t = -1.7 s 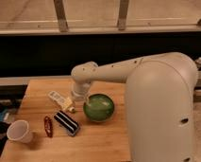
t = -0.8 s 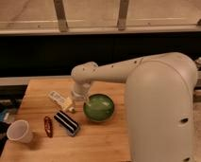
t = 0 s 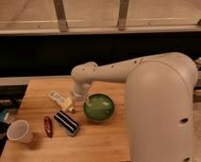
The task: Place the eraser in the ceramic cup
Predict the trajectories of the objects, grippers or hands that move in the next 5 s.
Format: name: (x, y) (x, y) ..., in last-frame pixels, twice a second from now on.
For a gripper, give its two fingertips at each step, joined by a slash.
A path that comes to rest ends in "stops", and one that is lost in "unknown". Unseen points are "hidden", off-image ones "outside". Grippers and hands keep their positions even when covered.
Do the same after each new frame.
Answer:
robot's right gripper: (64, 112)/(83, 104) (64, 112)/(83, 104) (52, 116)/(69, 102) (51, 117)/(67, 102) (51, 122)/(68, 108) (52, 124)/(70, 111) (52, 127)/(70, 114) (49, 128)/(67, 115) (50, 127)/(62, 118) (56, 123)/(58, 121) (58, 118)/(59, 118)

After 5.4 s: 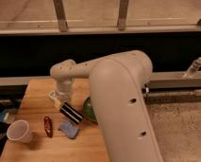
black and white striped eraser: (71, 113) (62, 104) (52, 94) (44, 88) (42, 90) (39, 93) (36, 95) (29, 98) (25, 102) (24, 104) (22, 105)
robot's right gripper: (62, 109)/(63, 108) (59, 97)/(60, 97) (45, 88)/(46, 88) (31, 85)/(32, 84) (31, 85)/(32, 84) (27, 90)/(28, 89) (23, 91)/(24, 90) (14, 95)/(15, 93) (7, 99)/(8, 98) (7, 101)/(8, 100) (7, 101)/(8, 100)

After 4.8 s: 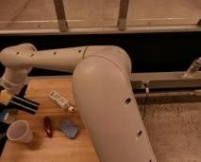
black and white striped eraser: (24, 105) (21, 106) (18, 107) (15, 110) (13, 114) (8, 121) (8, 121) (8, 122) stops
robot's right gripper: (6, 102)/(7, 101) (5, 102)/(6, 101) outside/(0, 102) outside outside outside outside outside outside outside outside

